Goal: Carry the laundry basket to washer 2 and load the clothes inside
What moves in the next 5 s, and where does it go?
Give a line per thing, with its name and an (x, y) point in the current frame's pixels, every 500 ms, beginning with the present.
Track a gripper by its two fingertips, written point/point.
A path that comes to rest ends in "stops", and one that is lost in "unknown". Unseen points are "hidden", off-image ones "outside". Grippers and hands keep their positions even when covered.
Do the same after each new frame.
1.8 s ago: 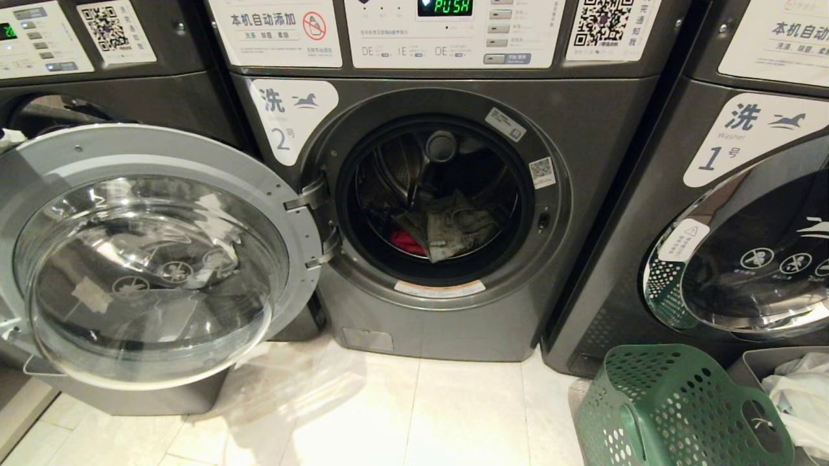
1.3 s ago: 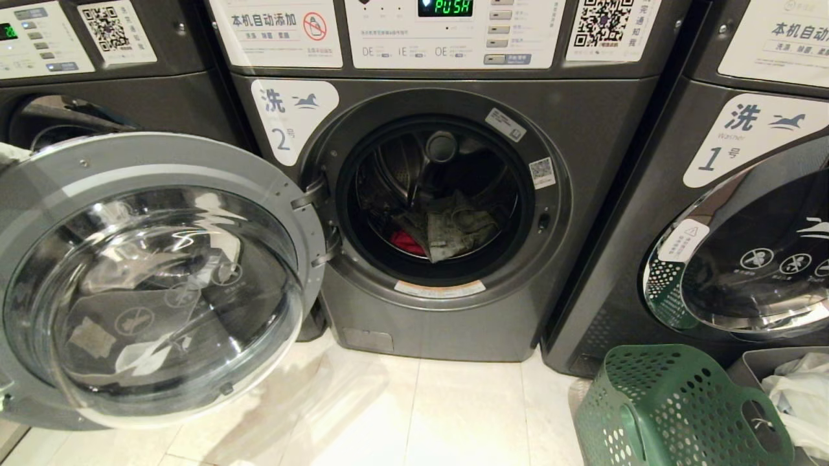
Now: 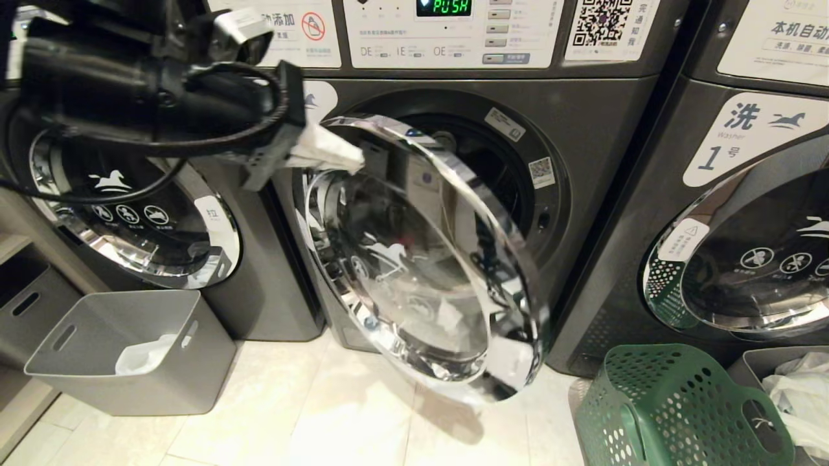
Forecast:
round glass washer door with chrome rim: (420, 258) (435, 201) (435, 199) stops
robot's left gripper: (362, 161)/(364, 160) (341, 55)/(344, 54) (348, 82)/(351, 82) (292, 15)/(296, 15) (146, 125)/(150, 125) outside outside outside outside outside outside
robot's right gripper: outside outside outside (817, 386)/(820, 384) (624, 312)/(626, 311) (555, 262)/(557, 262) (541, 242)/(542, 242) (548, 228)/(550, 228) (558, 254)/(559, 253) (592, 292)/(595, 292) (714, 343)/(717, 342)

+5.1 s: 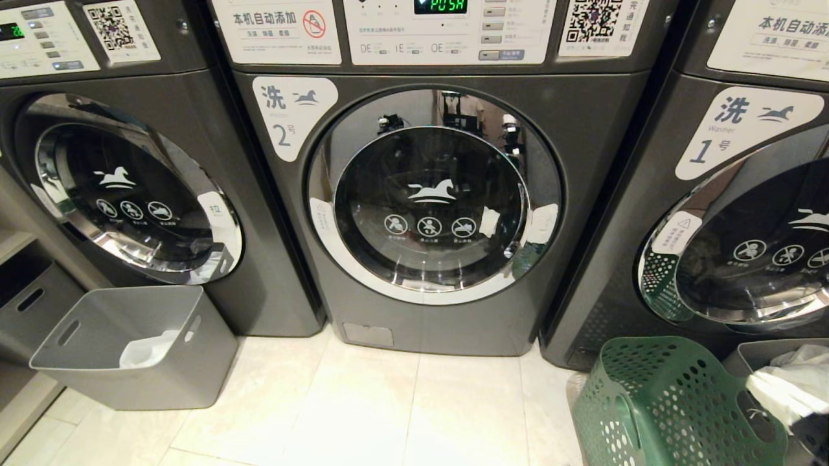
round glass washer door with chrome rim: (434, 194) (434, 195) (435, 195) (435, 196) (434, 207) (435, 233) (435, 239) (435, 267) (435, 294) (435, 302) (434, 306)
robot's right gripper: (751, 374)/(754, 373) outside outside outside outside outside outside outside outside outside outside

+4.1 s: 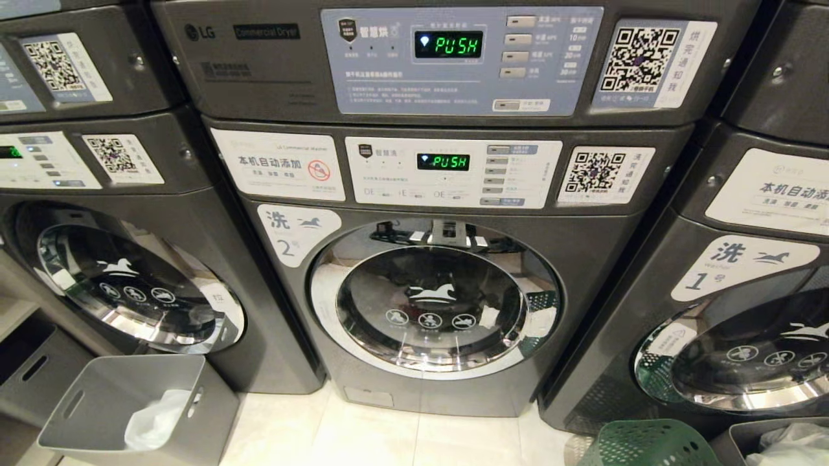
robot's right gripper: outside outside outside (741, 338)/(743, 335) (590, 267)/(591, 265) (526, 238)/(528, 237) (497, 220)/(499, 220) (490, 214)/(492, 213) (494, 211)/(496, 211) (502, 214)/(504, 214) (494, 232)/(496, 231)

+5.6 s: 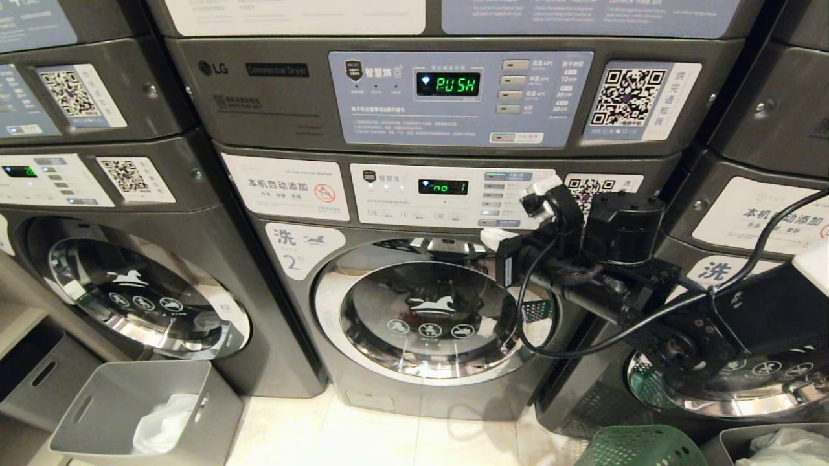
robot's right gripper: (486, 230)/(488, 230) (484, 227)/(486, 226) (490, 221)/(492, 220) (496, 223)/(497, 223) (497, 226)/(499, 225) (492, 227)/(494, 226) (495, 231)/(497, 230) (512, 245)/(514, 244) (661, 295)/(663, 294) (784, 459)/(787, 458) outside

